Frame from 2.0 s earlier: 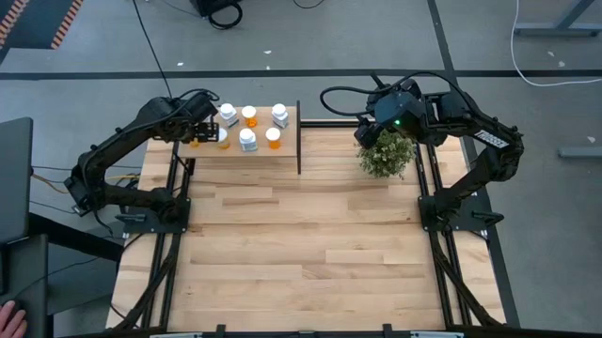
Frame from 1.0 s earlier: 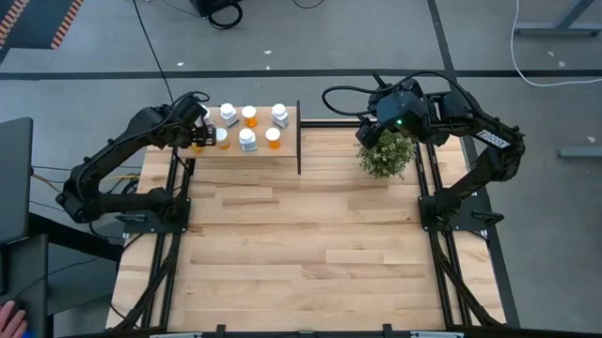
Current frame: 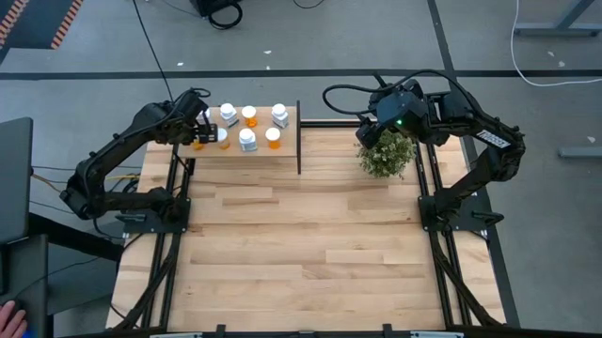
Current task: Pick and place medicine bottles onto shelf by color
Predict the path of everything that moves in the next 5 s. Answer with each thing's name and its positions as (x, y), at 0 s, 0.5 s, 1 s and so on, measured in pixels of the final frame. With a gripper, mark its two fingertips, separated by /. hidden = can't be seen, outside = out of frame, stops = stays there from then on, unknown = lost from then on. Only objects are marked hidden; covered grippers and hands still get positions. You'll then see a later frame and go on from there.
robot's left gripper: (188, 138)/(204, 138) (189, 139)/(205, 139) (189, 141)/(205, 141) (203, 124)/(213, 127) (220, 134)/(220, 135) (196, 148)/(196, 148) (185, 154)/(185, 154) (184, 159)/(184, 159) (188, 160)/(187, 160) (203, 166)/(203, 166) (216, 172)/(216, 172)
robot's right gripper: (358, 116)/(377, 98) (358, 116)/(378, 98) (358, 116)/(377, 99) (357, 118)/(377, 103) (362, 124)/(380, 111) (358, 131)/(374, 119) (352, 153)/(353, 152) (348, 172)/(348, 172) (354, 168)/(354, 168) (377, 167)/(377, 167) (376, 176)/(376, 176)

